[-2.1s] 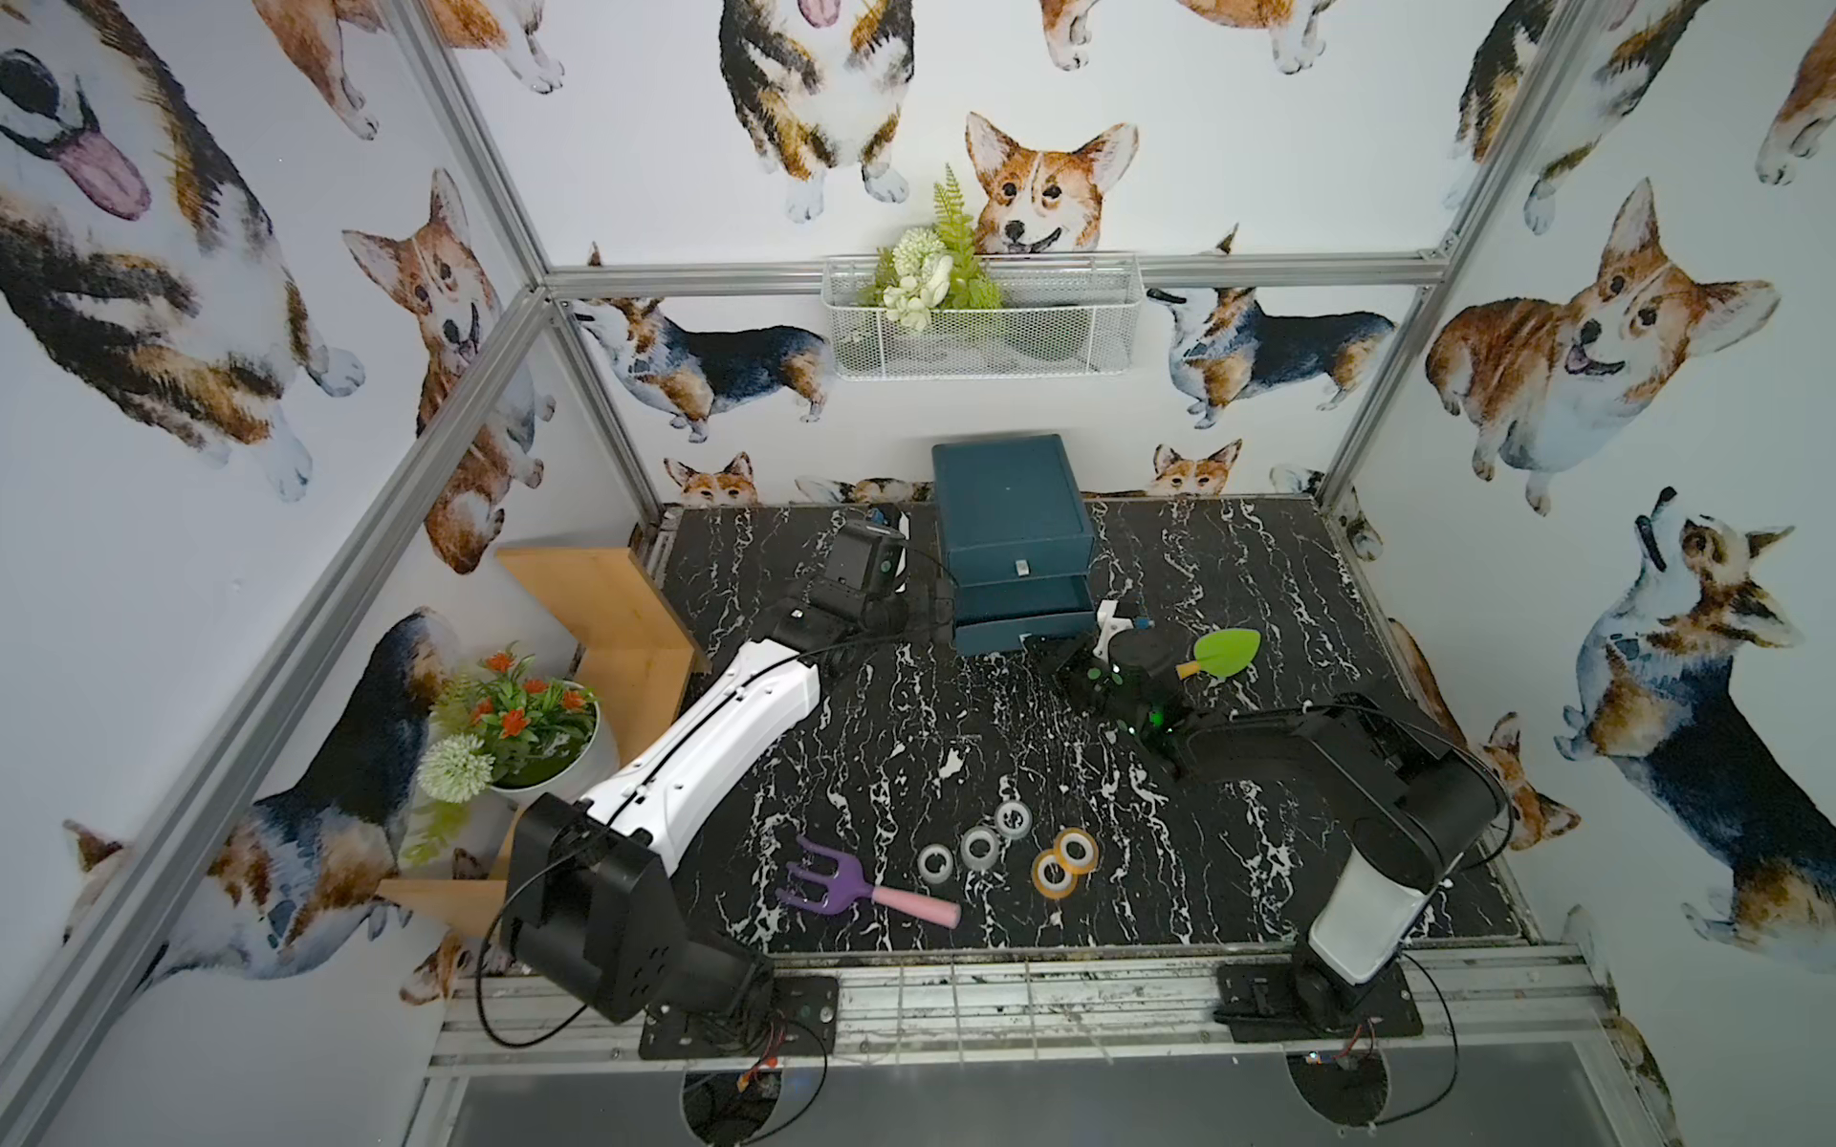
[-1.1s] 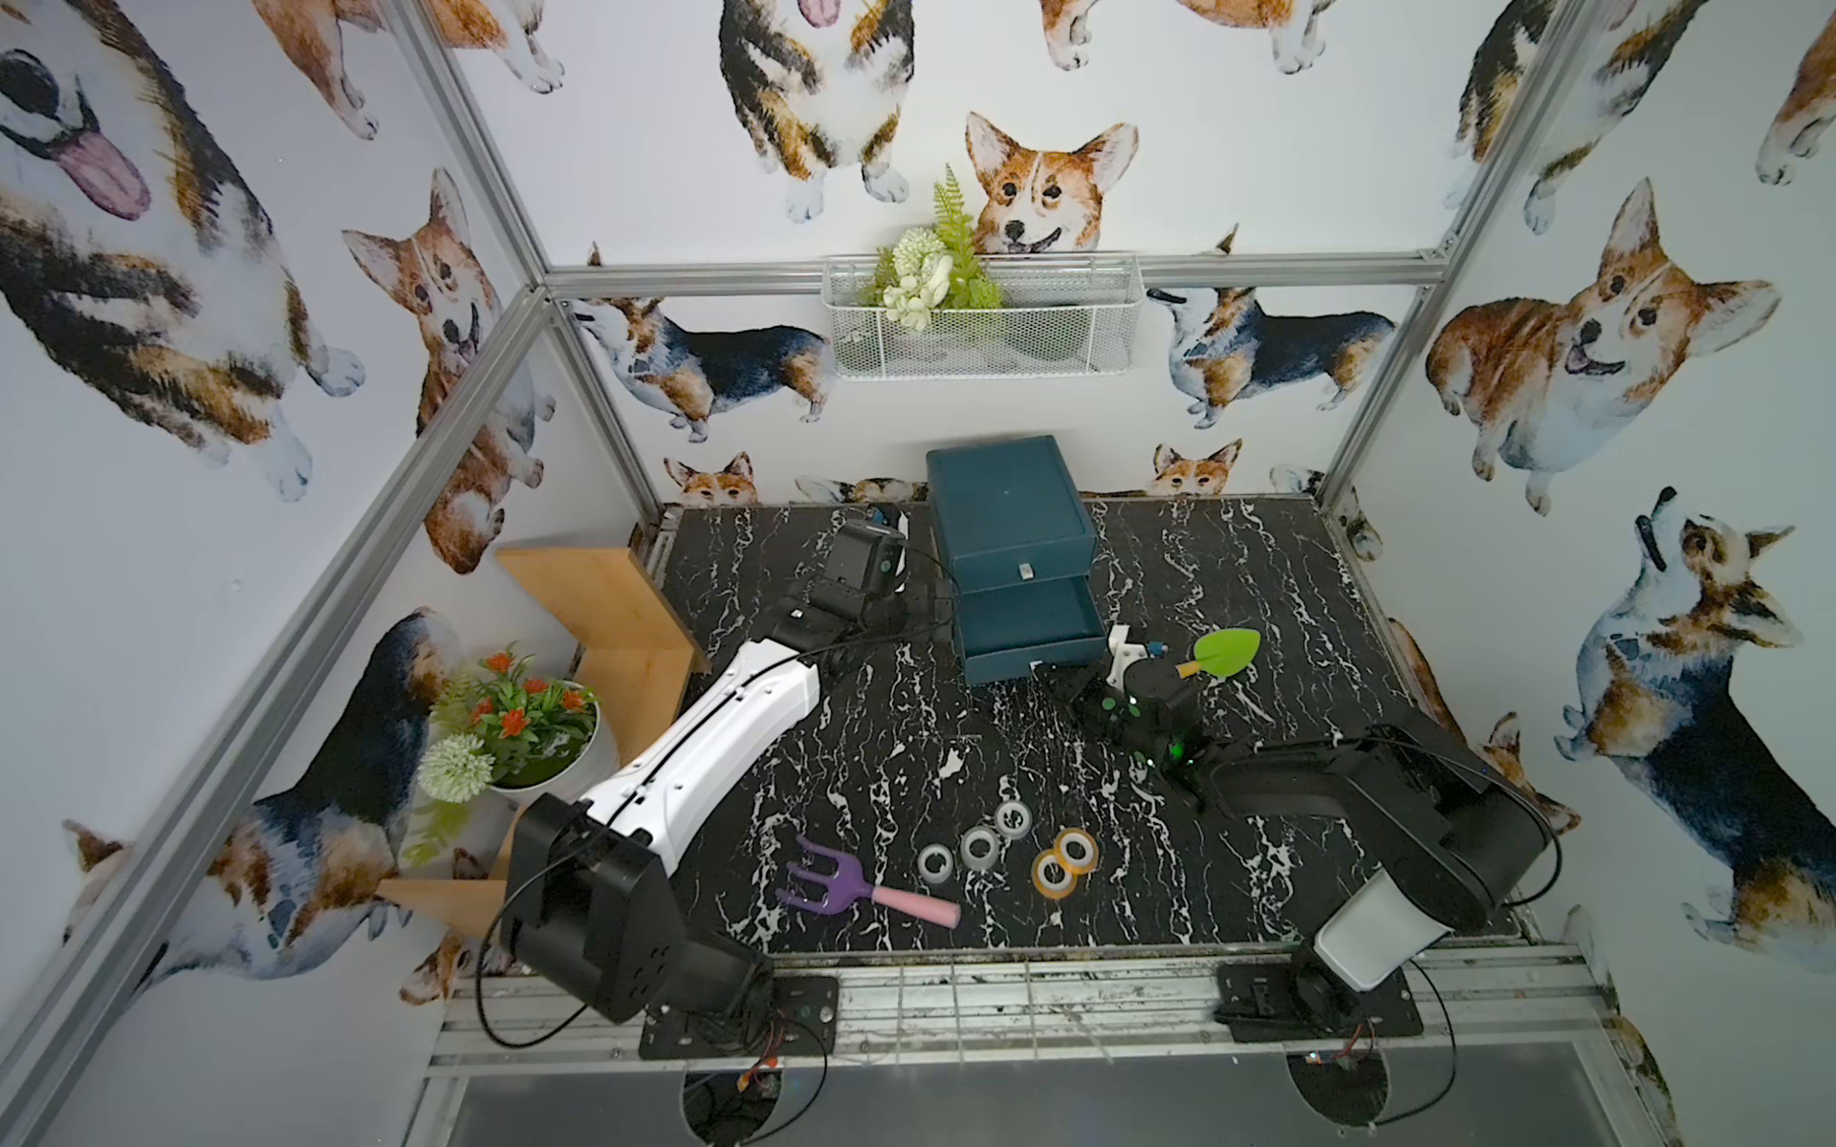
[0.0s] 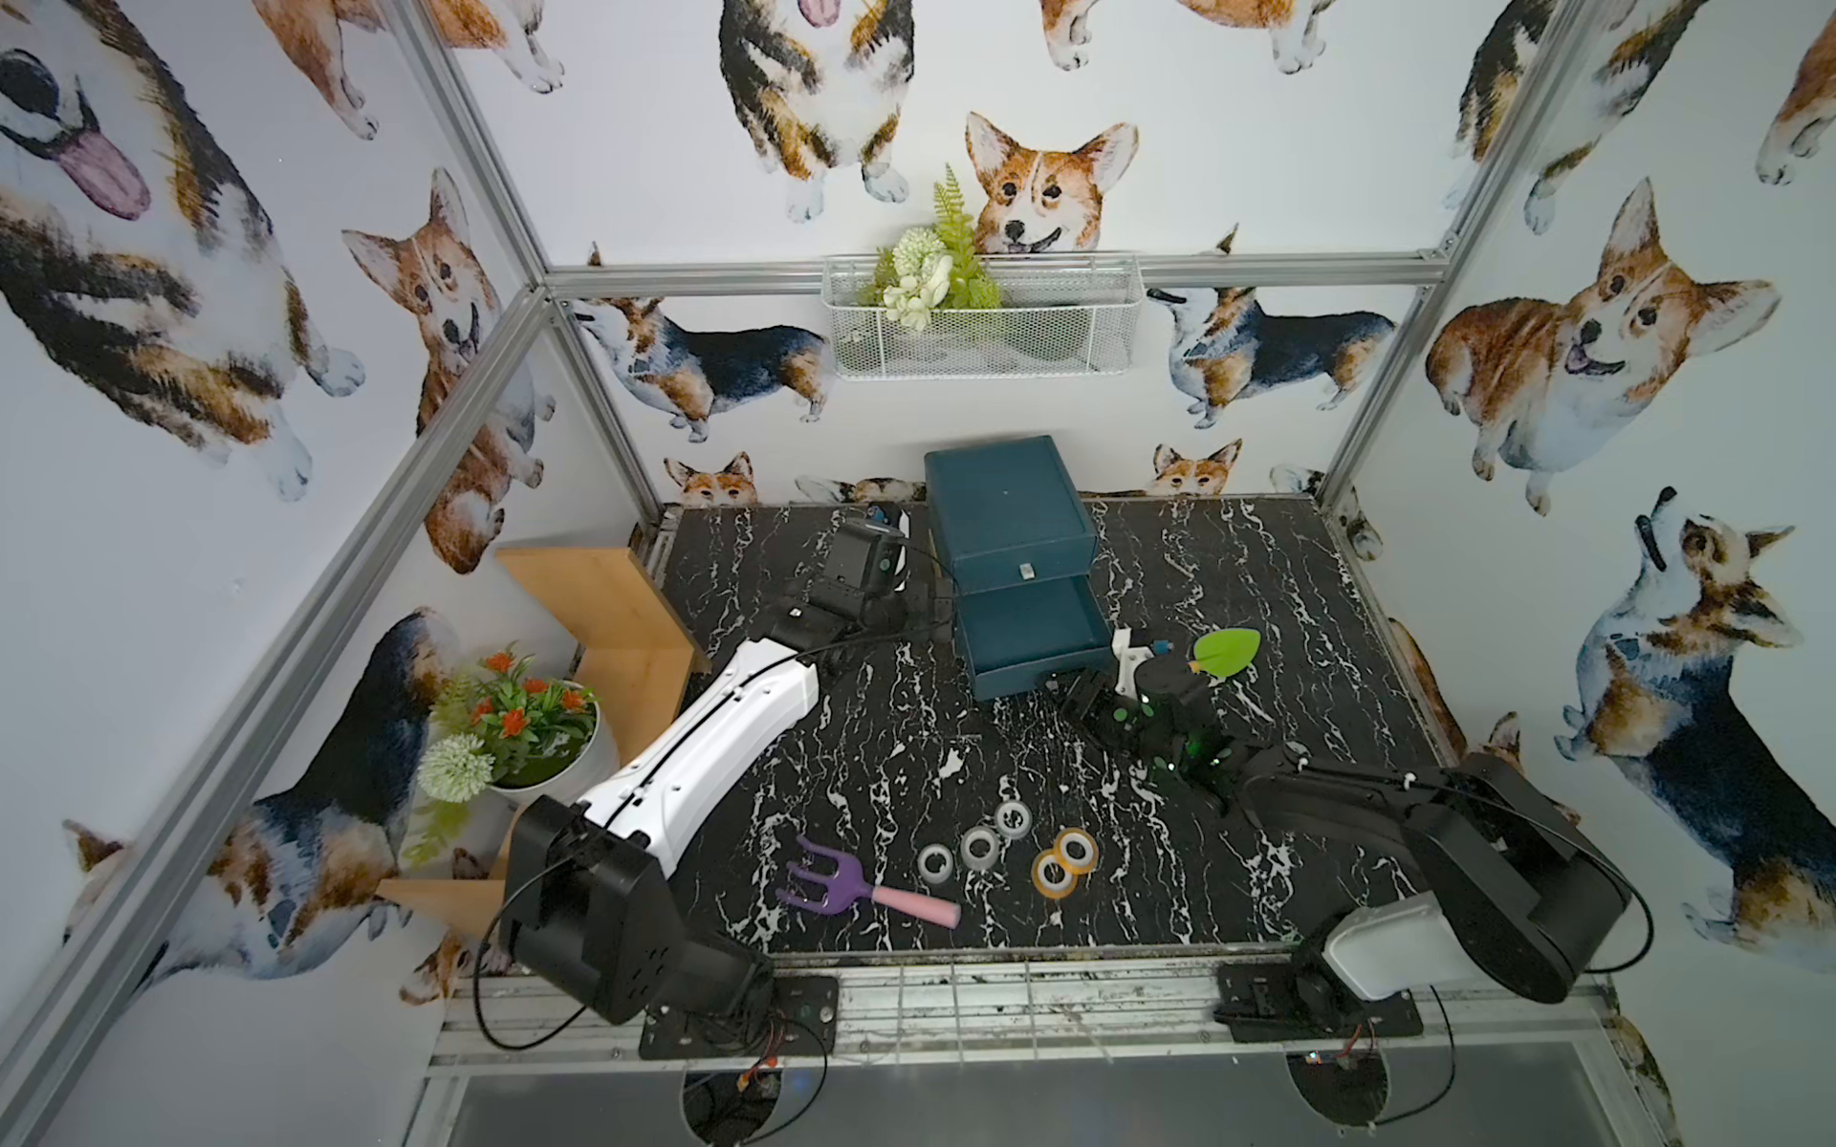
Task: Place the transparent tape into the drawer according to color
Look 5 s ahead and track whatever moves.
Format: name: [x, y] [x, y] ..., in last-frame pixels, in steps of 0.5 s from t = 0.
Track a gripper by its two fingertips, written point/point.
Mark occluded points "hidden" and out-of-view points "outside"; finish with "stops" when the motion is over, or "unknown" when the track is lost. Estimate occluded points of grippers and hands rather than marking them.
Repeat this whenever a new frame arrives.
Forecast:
orange tape roll: [1076, 852] [1076, 852] hidden hidden [1076, 852] [1063, 775] [1036, 649] stops
left gripper: [929, 628]/[929, 605] [920, 653]/[920, 630] [919, 665]/[919, 642] [923, 660]/[923, 637] [927, 660]/[927, 637] [929, 660]/[929, 637] [923, 666]/[923, 643] [948, 691]/[953, 664] [990, 763]/[1007, 731] [1033, 842]/[1063, 809] [1038, 878]/[1071, 855]
right gripper: [1044, 688]/[1059, 680] [1065, 771]/[1084, 749] [1059, 861]/[1084, 841] [1061, 863]/[1082, 847] [1065, 860]/[1082, 847] [1059, 787]/[1071, 773] [1030, 666]/[1044, 654] [1017, 654]/[1036, 642] [1054, 671]/[1074, 651] [1107, 684]/[1127, 654] [1136, 675]/[1155, 639]

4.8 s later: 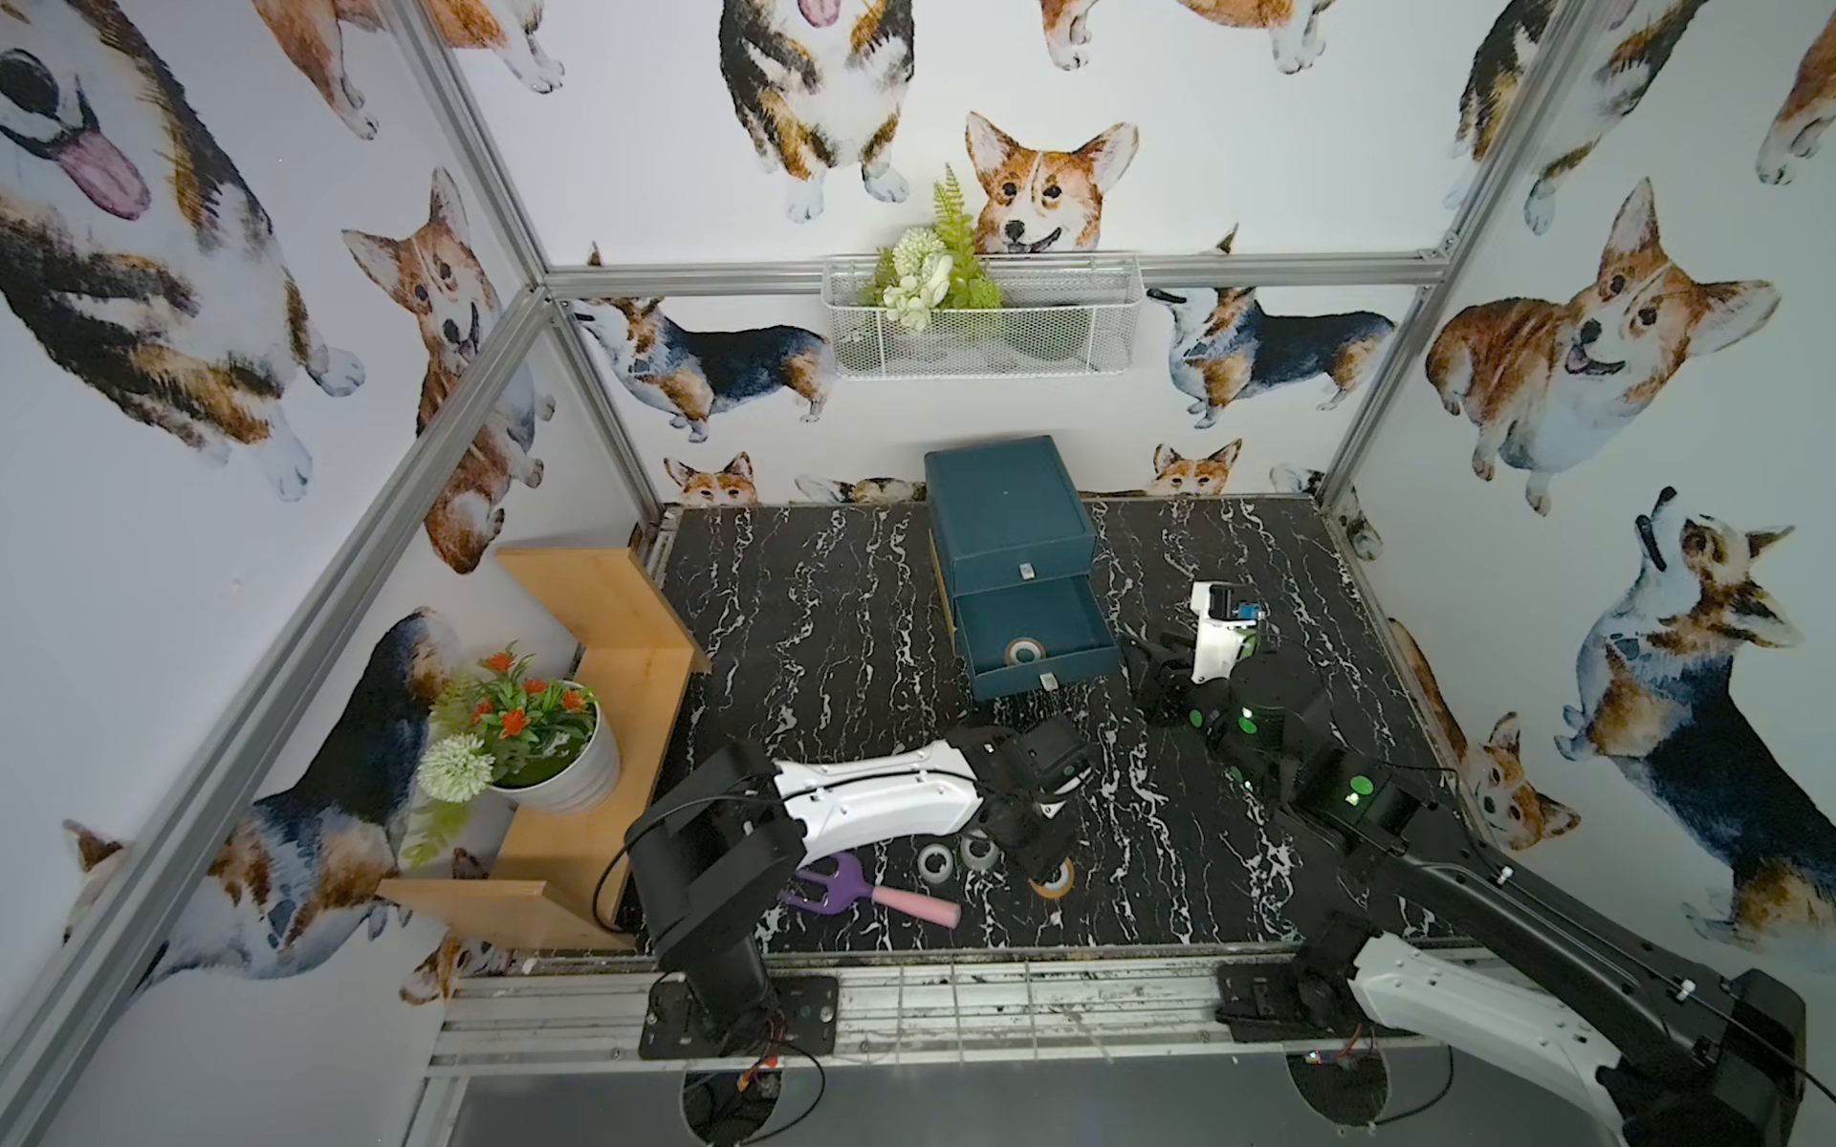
orange tape roll: [1050, 875] [1050, 875] [1050, 875] [1050, 872] [1052, 867] [1034, 809] [1010, 737] [986, 665] hidden hidden hidden
left gripper: [1036, 877]/[1070, 855] [1041, 880]/[1073, 857] [1037, 880]/[1066, 860] [1042, 878]/[1060, 863] [1044, 873]/[1059, 859] [1028, 814]/[1043, 800] [1008, 741]/[1024, 728] [988, 668]/[1005, 657] [981, 633]/[994, 619] [977, 607]/[985, 591] [972, 600]/[978, 583]
right gripper: [1133, 677]/[1153, 642] [1142, 671]/[1159, 634] [1142, 671]/[1159, 634] [1149, 669]/[1166, 631] [1155, 668]/[1172, 631] [1138, 680]/[1155, 645] [1115, 696]/[1132, 664] [1092, 711]/[1109, 682] [1054, 685]/[1070, 661] [1012, 648]/[1027, 631] [992, 627]/[1006, 612]

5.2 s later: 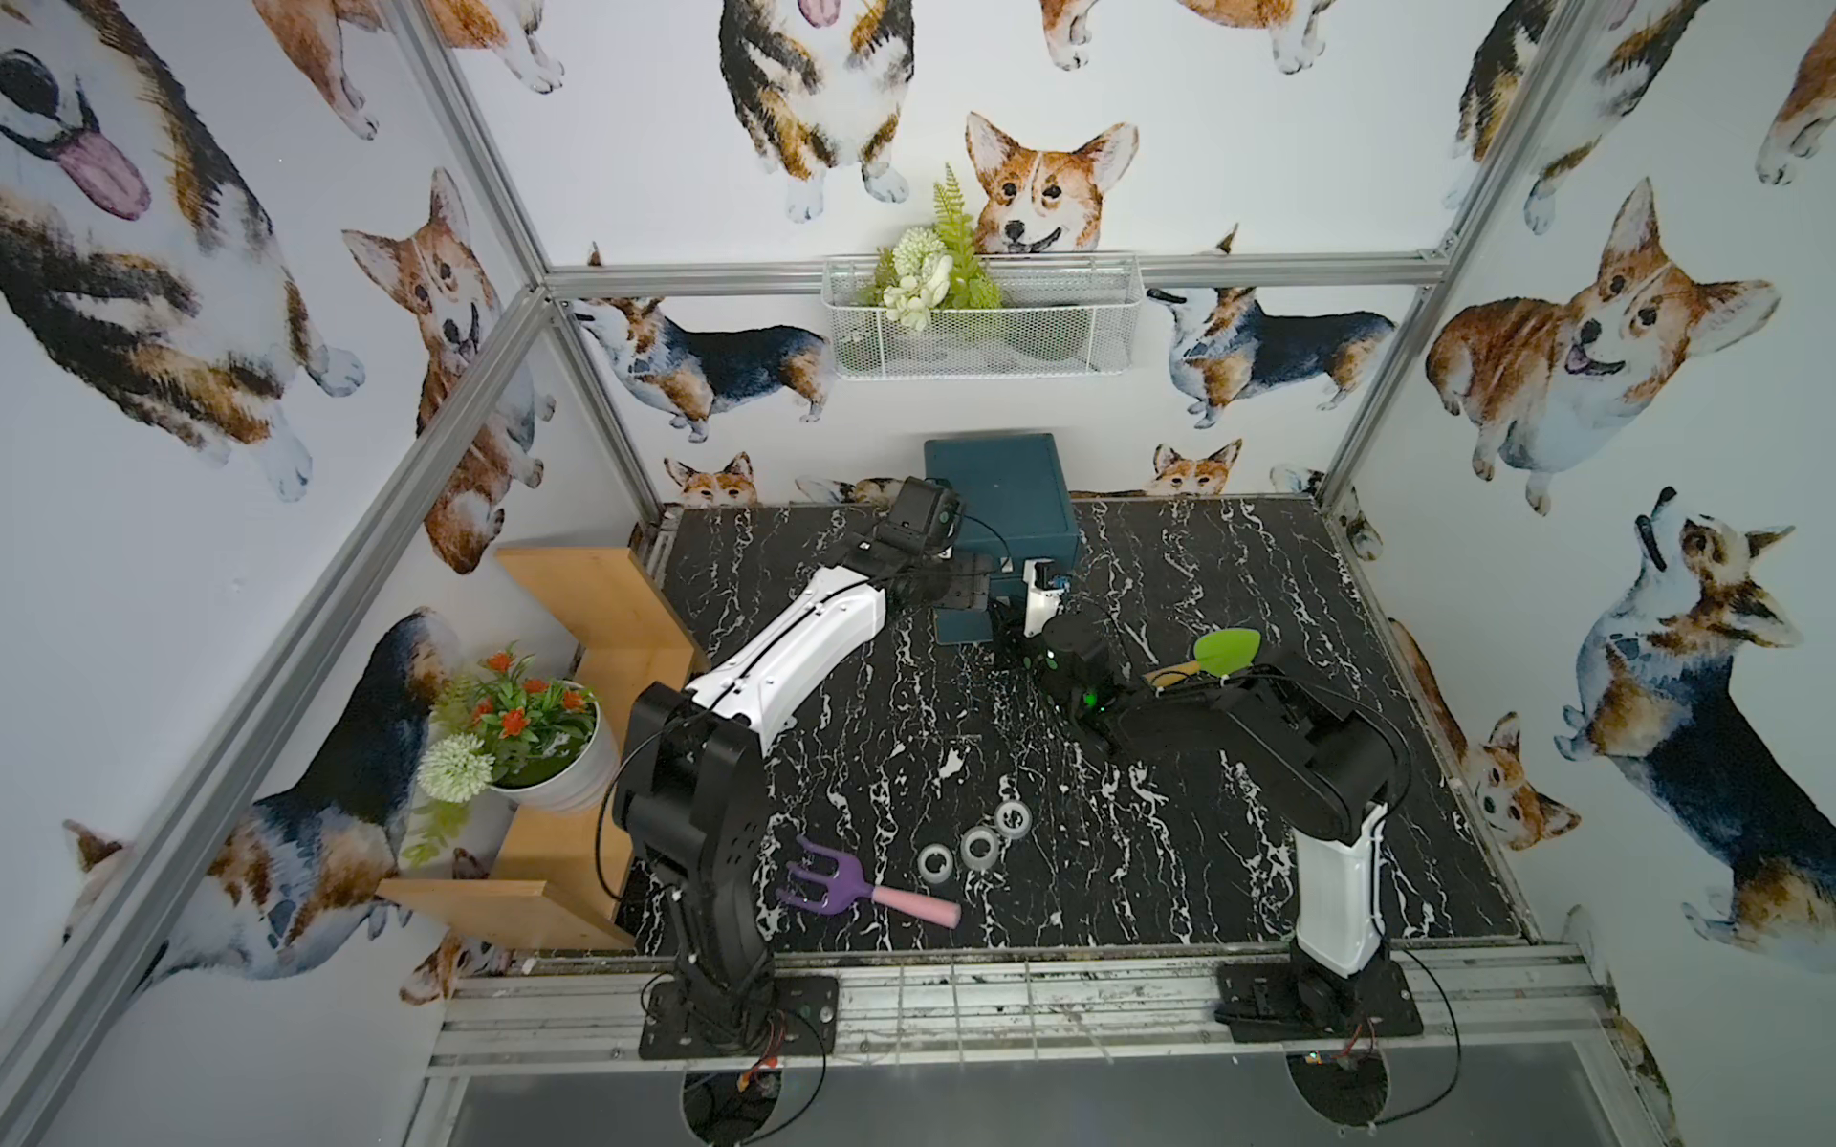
teal drawer cabinet: [1001, 536] [1001, 536] [1001, 536] [1001, 534] [1001, 533] [1001, 533] [1001, 539] [1007, 556] [1010, 571] stops
left gripper: [970, 602]/[975, 585] [944, 622]/[947, 602] [929, 625]/[932, 605] [934, 625]/[936, 605] [938, 626]/[941, 606] [944, 628]/[946, 608] [946, 628]/[949, 608] [947, 628]/[950, 608] [944, 628]/[947, 608] [944, 628]/[947, 608] [927, 645]/[929, 622]
right gripper: [990, 622]/[1004, 608] [990, 674]/[1010, 654] [1013, 668]/[1033, 648] [1002, 652]/[1023, 636] [999, 641]/[1017, 630] [1001, 634]/[1013, 628] [1005, 648]/[1017, 640] [1018, 685]/[1030, 677] [1027, 705]/[1038, 700] [1030, 711]/[1047, 703] [1033, 760]/[1053, 740]

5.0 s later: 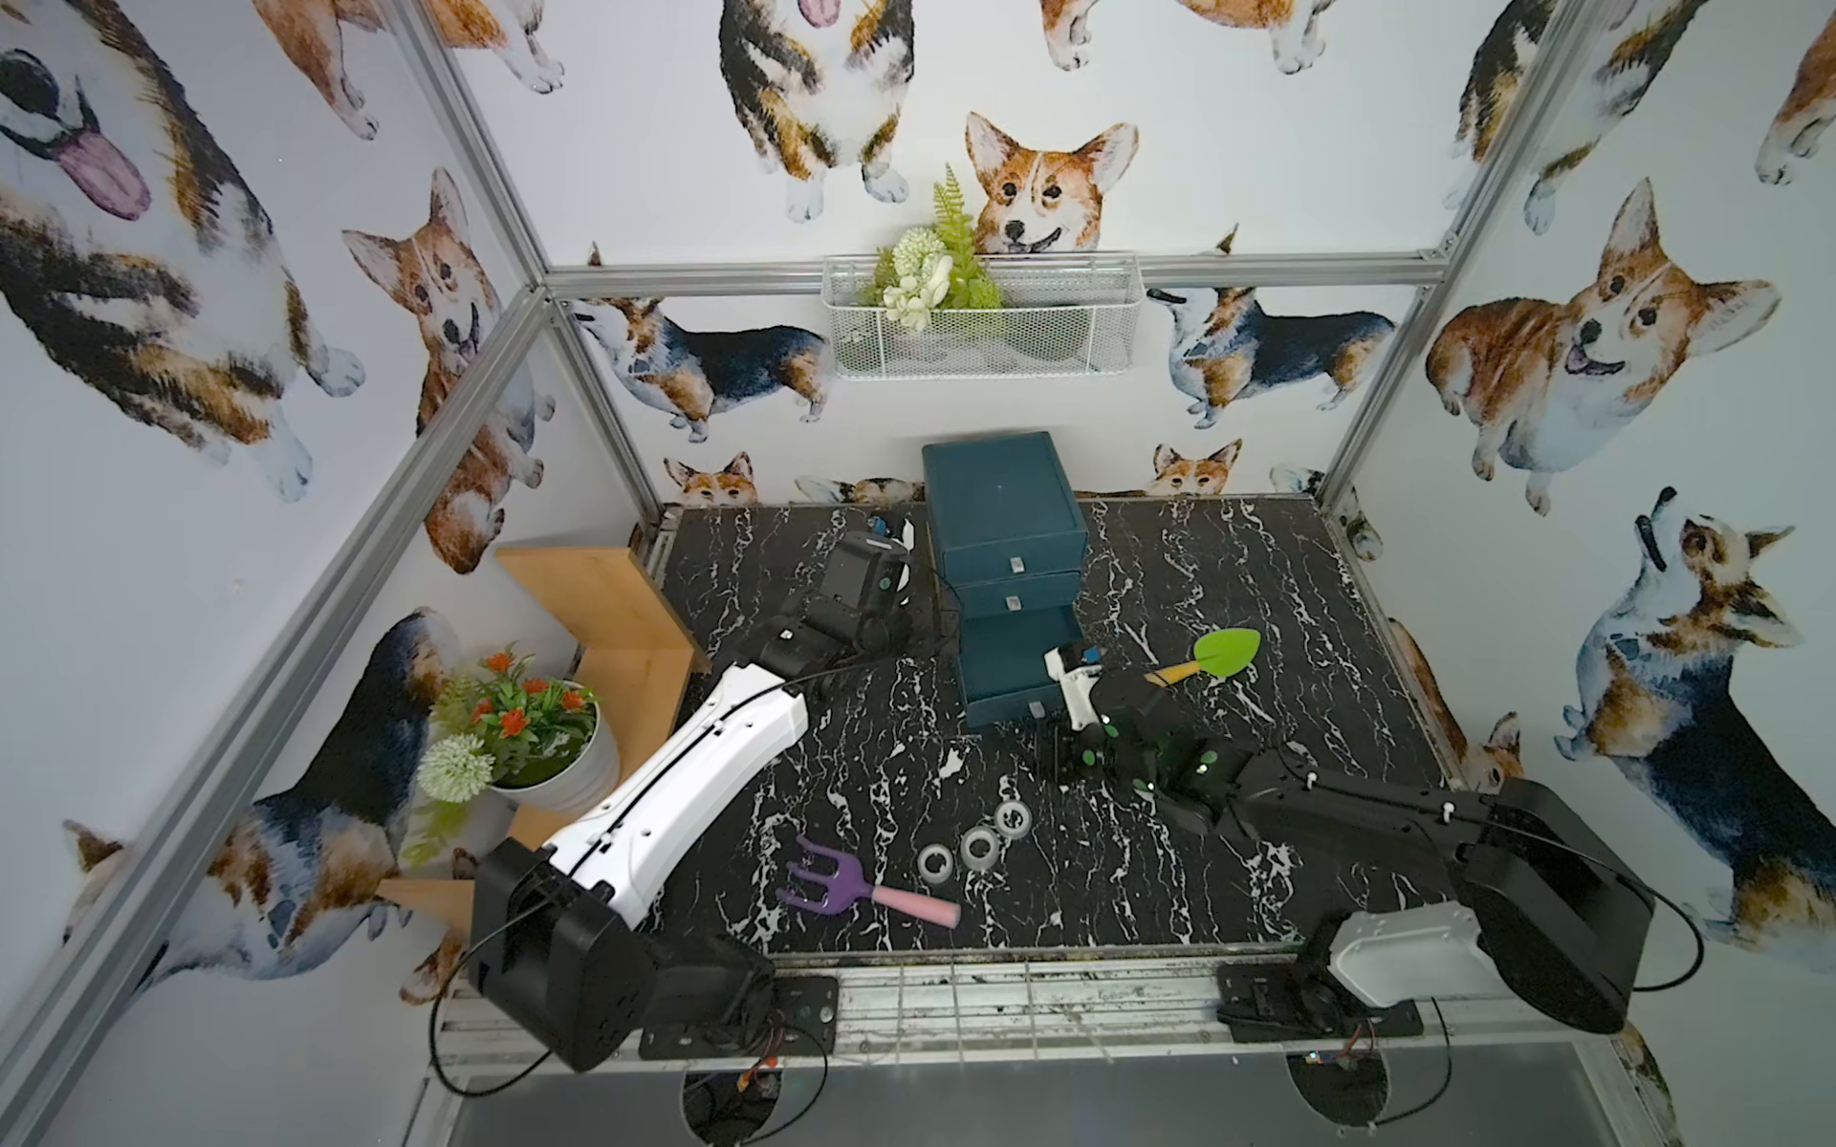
clear tape roll: [1013, 820] [1013, 820] [1013, 820] [1016, 817] [1033, 803] [1031, 805] [1029, 803] [1028, 773] [1032, 706] [1033, 670] [1040, 634]
left gripper: [927, 645]/[929, 622] [928, 646]/[930, 623] [929, 647]/[931, 624] [929, 648]/[932, 625] [929, 648]/[932, 625] [933, 646]/[936, 623] [935, 645]/[938, 622] [936, 645]/[939, 622] [938, 645]/[940, 622] [940, 652]/[943, 627] [970, 735]/[978, 700]
right gripper: [1033, 760]/[1053, 740] [1020, 782]/[1043, 765] [1008, 805]/[1032, 791] [1005, 820]/[1030, 808] [1038, 806]/[1059, 789] [1025, 814]/[1049, 798] [1021, 812]/[1041, 799] [1025, 780]/[1039, 769] [1027, 717]/[1041, 705] [1025, 684]/[1041, 670] [1037, 705]/[1056, 687]

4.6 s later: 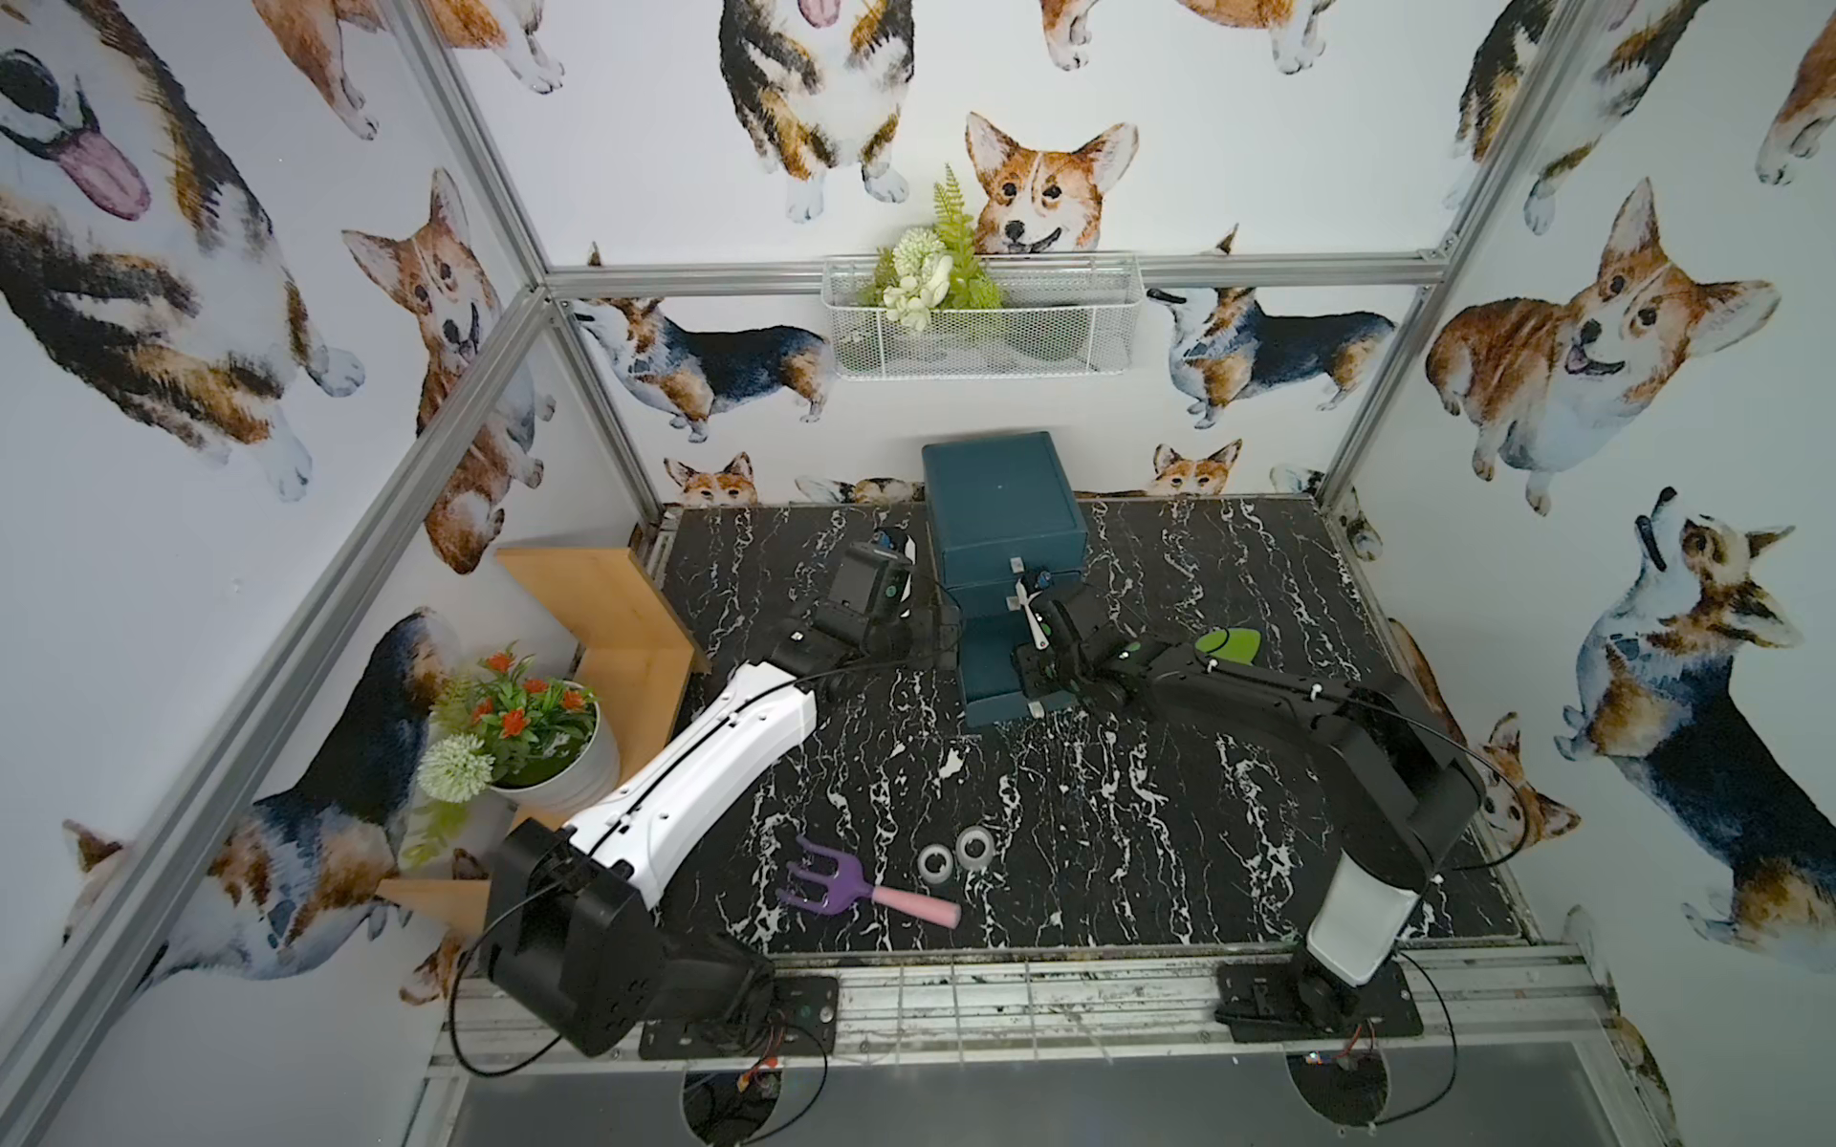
clear tape roll: [1033, 665] [1042, 627] stops
clear tape roll: [973, 846] [973, 846] [973, 846] hidden hidden hidden [1004, 662] hidden [995, 674] stops
left gripper: [941, 654]/[944, 628] [977, 756]/[987, 719] [974, 824]/[997, 792] [966, 847]/[993, 822] [962, 856]/[985, 837] [981, 785]/[994, 770] [997, 681]/[1009, 666] [999, 683]/[1014, 667] [984, 709]/[1001, 680] [931, 716]/[939, 680] [915, 711]/[920, 675]
right gripper: [1024, 680]/[1041, 665] [1040, 711]/[1060, 692] [1063, 746]/[1083, 724] [1070, 754]/[1090, 731] [1070, 754]/[1090, 731] [1076, 751]/[1096, 728] [1084, 746]/[1104, 723] [1075, 758]/[1095, 735] [1040, 795]/[1060, 772] [964, 849]/[989, 833] [942, 867]/[963, 852]

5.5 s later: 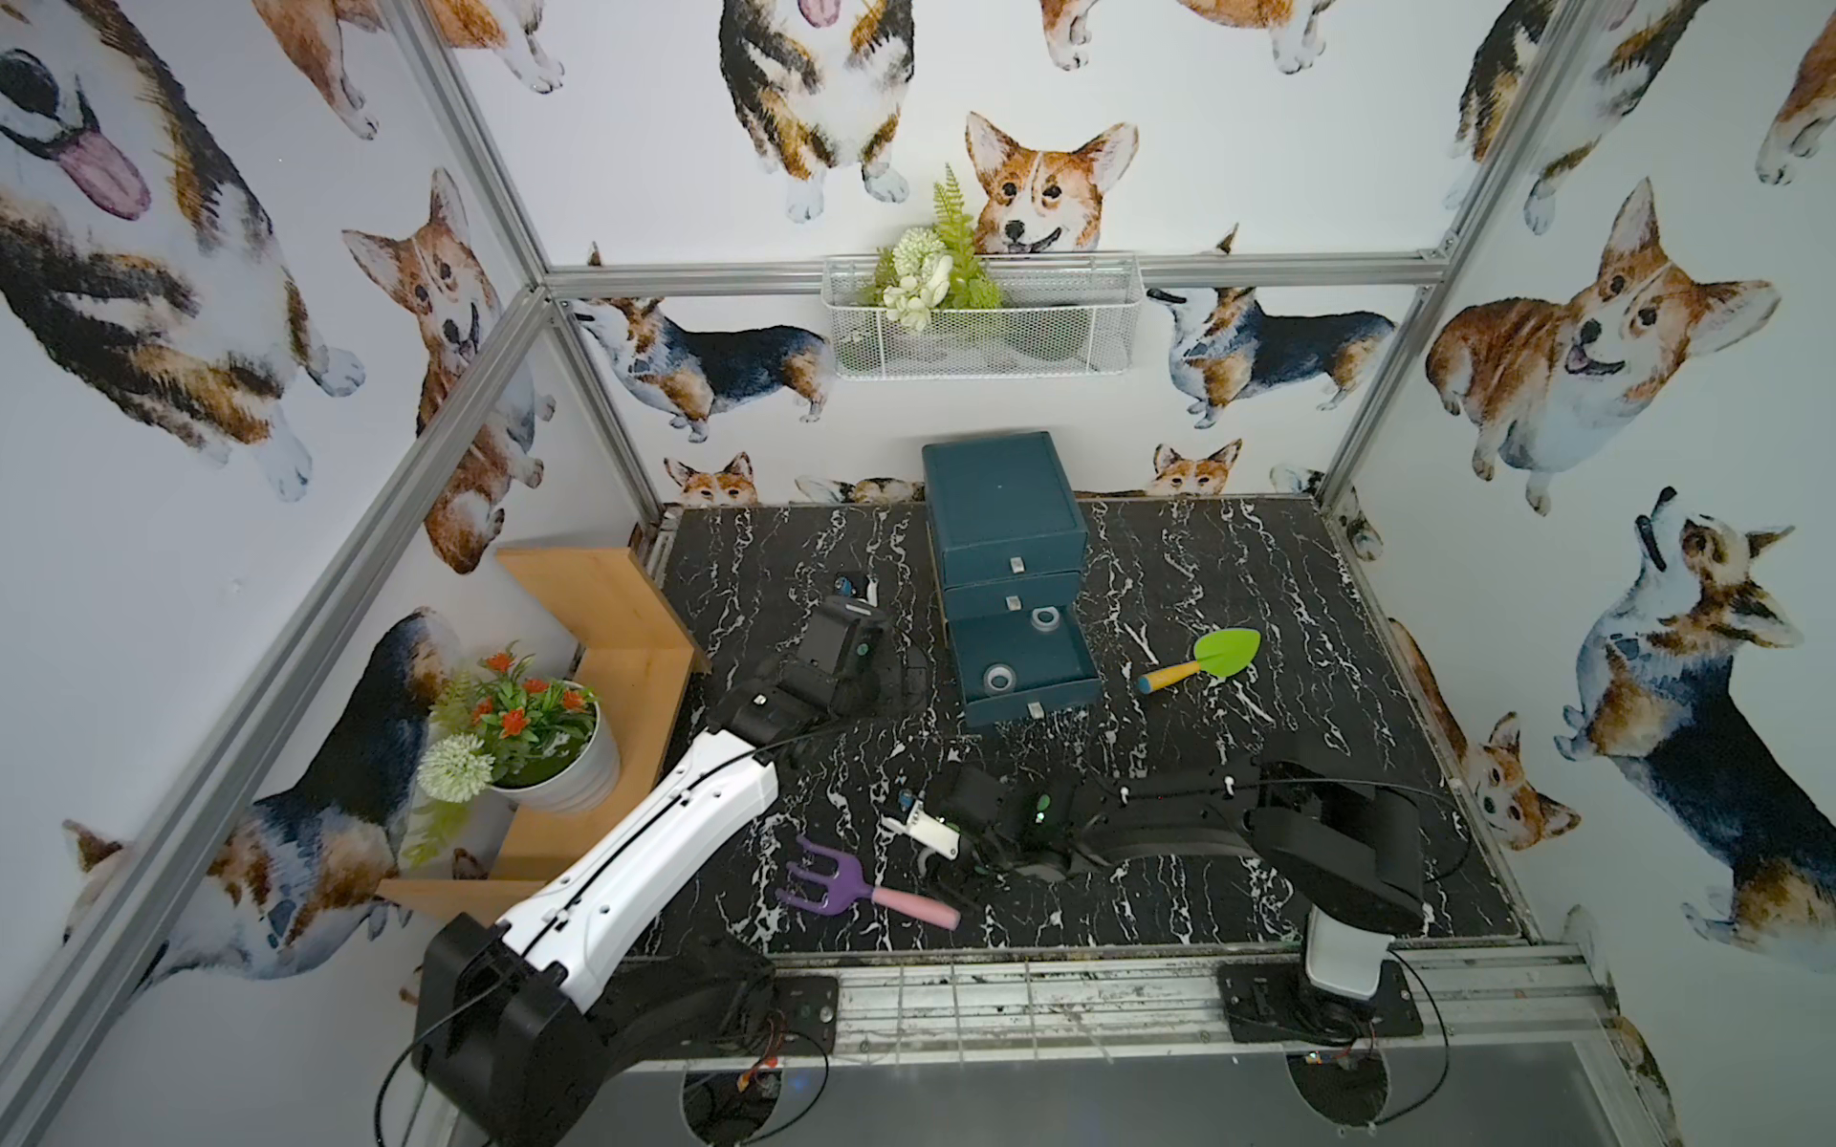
teal drawer cabinet: [1010, 576] [1010, 576] [1010, 576] [1010, 576] [1010, 576] [1010, 576] [1010, 576] [1009, 571] [1006, 548] stops
clear tape roll: [995, 677] [995, 677] [995, 677] [995, 677] hidden [995, 677] [995, 677] [994, 669] [987, 637] hidden hidden
clear tape roll: [935, 863] [965, 796] [995, 729] [1004, 697] hidden hidden hidden hidden hidden hidden hidden
left gripper: [907, 708]/[912, 674] [909, 707]/[915, 673] [911, 706]/[917, 671] [912, 705]/[918, 671] [915, 703]/[921, 668] [947, 591]/[947, 562] [970, 547]/[970, 521] stops
right gripper: [932, 875]/[947, 860] [963, 808]/[978, 795] [994, 741]/[1009, 729] [1001, 708]/[1015, 697] [990, 694]/[1013, 682] [1041, 740]/[1061, 723] [1048, 760]/[1065, 744] [1019, 725]/[1036, 714] [983, 674]/[1000, 662] [961, 645]/[978, 634] [961, 642]/[978, 631]

